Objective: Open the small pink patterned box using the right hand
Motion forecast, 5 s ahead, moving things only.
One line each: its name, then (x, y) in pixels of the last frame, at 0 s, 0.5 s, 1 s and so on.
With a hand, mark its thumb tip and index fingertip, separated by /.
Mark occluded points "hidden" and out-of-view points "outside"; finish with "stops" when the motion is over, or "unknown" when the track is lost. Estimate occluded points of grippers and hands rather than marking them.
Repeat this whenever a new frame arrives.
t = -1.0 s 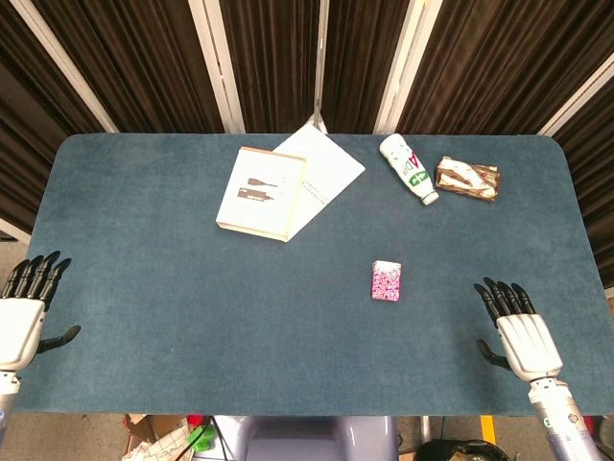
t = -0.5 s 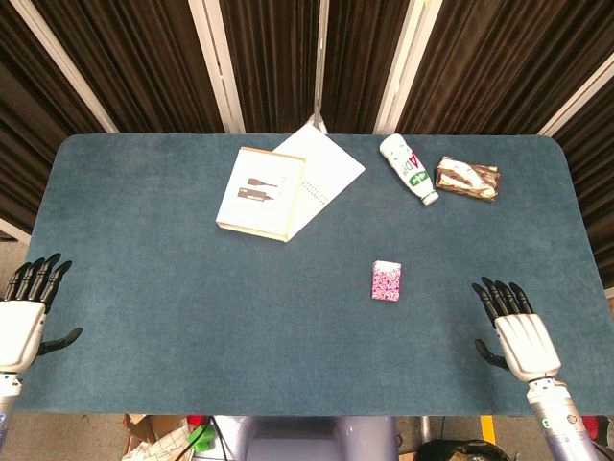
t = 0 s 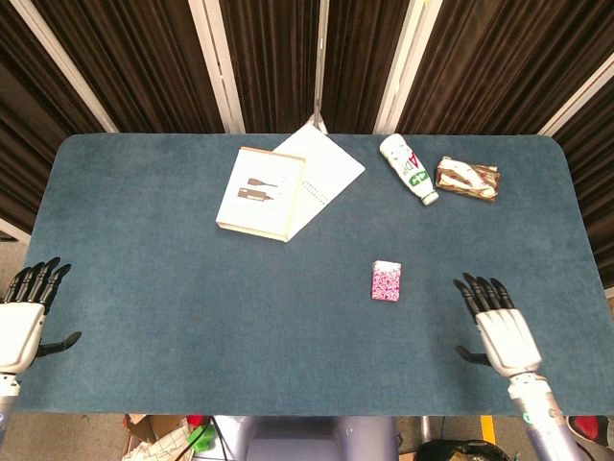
pink patterned card stack: (386, 280) (386, 280) (386, 280) (386, 280) (386, 280) (386, 280) (386, 280) (389, 277) (416, 277) (418, 282) (409, 279)
pink patterned card stack: (386, 280) (386, 280) (386, 280) (386, 280) (386, 280) (386, 280) (386, 280) (389, 277) (416, 277) (418, 282) (413, 279)
right hand: (457, 348)/(454, 280) (407, 328)/(401, 264) (384, 316)/(378, 256) (381, 310)/(377, 255) (384, 303)/(381, 256) (387, 302)/(385, 256) (388, 302)/(386, 257) (390, 299)/(389, 254) (417, 300)/(417, 255) (419, 304)/(418, 260) (419, 302)/(416, 255)

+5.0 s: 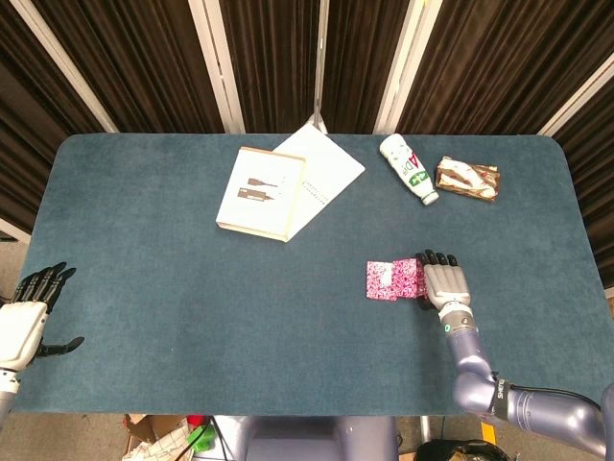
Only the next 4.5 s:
pink patterned card stack: (409, 279) (409, 279) (409, 280) (405, 281) (401, 281) (403, 280) (426, 276) (455, 277) (460, 285) (459, 285)
right hand: (419, 302)/(416, 255) (422, 306)/(420, 259) (416, 306)/(413, 258) (409, 304)/(405, 256) (404, 304)/(401, 258) (404, 301)/(401, 257) (423, 297)/(422, 252) (453, 299)/(453, 252) (463, 307)/(464, 258) (471, 310)/(472, 258)

